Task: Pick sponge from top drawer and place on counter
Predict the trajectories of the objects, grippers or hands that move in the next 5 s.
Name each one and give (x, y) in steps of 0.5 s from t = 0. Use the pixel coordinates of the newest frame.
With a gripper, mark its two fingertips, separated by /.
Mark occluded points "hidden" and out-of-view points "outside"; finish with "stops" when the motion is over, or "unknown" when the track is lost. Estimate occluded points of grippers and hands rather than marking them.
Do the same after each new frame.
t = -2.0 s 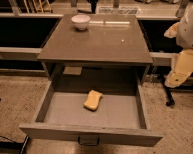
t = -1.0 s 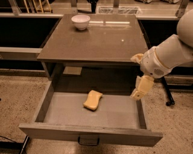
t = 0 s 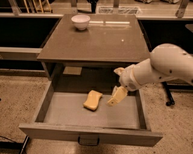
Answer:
yellow sponge: (93, 100) (93, 100) (93, 100) (93, 100) (93, 100) (92, 100) (92, 101) (92, 104) stops
robot gripper: (114, 71)/(107, 104) (109, 72)/(98, 102) (101, 75)/(90, 103) (95, 80)/(87, 105) (94, 87)/(87, 105) (94, 91)/(88, 105) (93, 92)/(87, 105) (91, 92)/(90, 96) (93, 90)/(93, 91) (94, 88)/(93, 90) (96, 85)/(93, 94)

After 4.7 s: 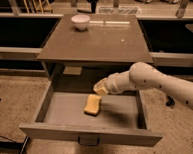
yellow sponge: (93, 105) (93, 105) (93, 105) (93, 105) (93, 105) (93, 105) (93, 105) (92, 96) (90, 75) stops
robot gripper: (94, 88)/(94, 89) (97, 83)/(92, 97) (98, 80)/(93, 103) (99, 79)/(94, 108) (94, 82)/(95, 113) (90, 86)/(94, 114) (89, 91)/(94, 112) (89, 94)/(92, 107) (88, 97)/(89, 100) (84, 94)/(86, 96) (84, 93)/(86, 95)

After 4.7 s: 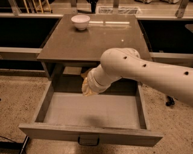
robot gripper: (83, 93)/(85, 95) (85, 93)/(86, 95) (89, 88)/(89, 102) (94, 81)/(92, 109) (97, 72)/(92, 111) (103, 72)/(93, 106) (109, 72)/(94, 101) (109, 71)/(93, 96) (108, 68)/(91, 91) (104, 67)/(87, 89) (100, 67)/(84, 87)

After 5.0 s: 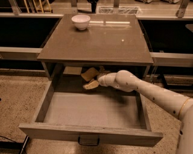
yellow sponge: (90, 75) (90, 74) (87, 75) (83, 77) (82, 80) (82, 85) (78, 86) (78, 82) (85, 70) (90, 58) (93, 45)
robot gripper: (100, 67)/(84, 87) (98, 69)/(84, 85) (94, 72)/(85, 83) (89, 76)/(87, 80) (89, 80)/(89, 82) (89, 84)/(89, 87) (87, 85)/(86, 88) (88, 80)/(87, 83) (95, 69)/(94, 72) (100, 56)/(99, 59) (103, 45)/(102, 47)

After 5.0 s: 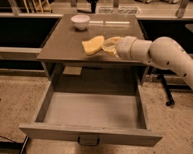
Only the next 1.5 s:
yellow sponge: (93, 45) (102, 43) (106, 51) (106, 51)
robot gripper: (103, 45)/(102, 47) (110, 43)/(109, 45) (118, 35)/(107, 49) (133, 22)/(113, 52)

